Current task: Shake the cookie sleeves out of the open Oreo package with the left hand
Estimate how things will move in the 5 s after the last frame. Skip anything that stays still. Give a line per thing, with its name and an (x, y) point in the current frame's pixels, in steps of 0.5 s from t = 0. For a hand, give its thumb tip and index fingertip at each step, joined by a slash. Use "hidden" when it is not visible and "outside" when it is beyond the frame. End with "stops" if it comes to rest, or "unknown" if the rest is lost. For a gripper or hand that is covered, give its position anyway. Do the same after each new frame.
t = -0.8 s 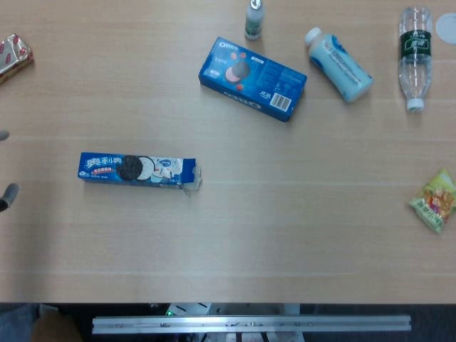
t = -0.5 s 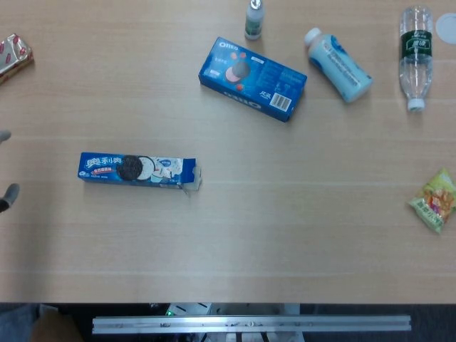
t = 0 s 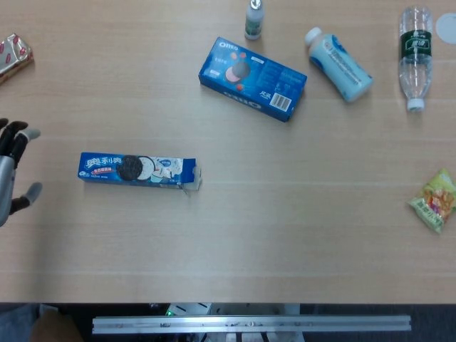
long open blue Oreo box: (138, 170) (138, 170) (138, 170) (138, 170) (138, 170) (137, 169) (138, 167) (141, 162) (139, 156) (129, 143) (121, 131)
dark blue cookie sleeve: hidden hidden hidden hidden hidden hidden hidden hidden (190, 175) (204, 173) (204, 179)
dark blue cookie sleeve with Oreo logo: hidden hidden hidden hidden hidden hidden hidden hidden hidden (180, 164) (167, 180)
left robot hand: (38, 186)/(37, 133) (80, 195)/(96, 129) (99, 194)/(120, 132) (97, 188)/(116, 129) (97, 186)/(112, 136) (95, 184)/(108, 147) (95, 180)/(107, 149) (98, 167)/(111, 142) (98, 159)/(111, 137) (86, 147)/(100, 124) (77, 137)/(91, 113)

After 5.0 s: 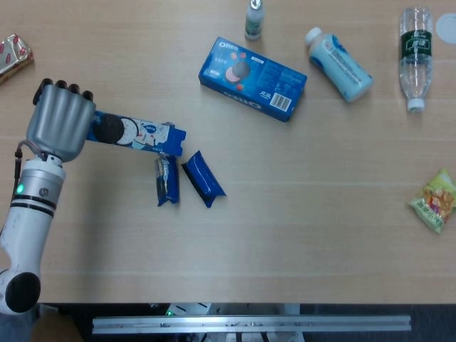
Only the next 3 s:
left robot hand: (77, 137)/(91, 113) (76, 138)/(88, 110) (76, 151)/(79, 120) (83, 157)/(84, 109) (85, 153)/(88, 87) (68, 162)/(69, 94) (52, 175)/(51, 109)

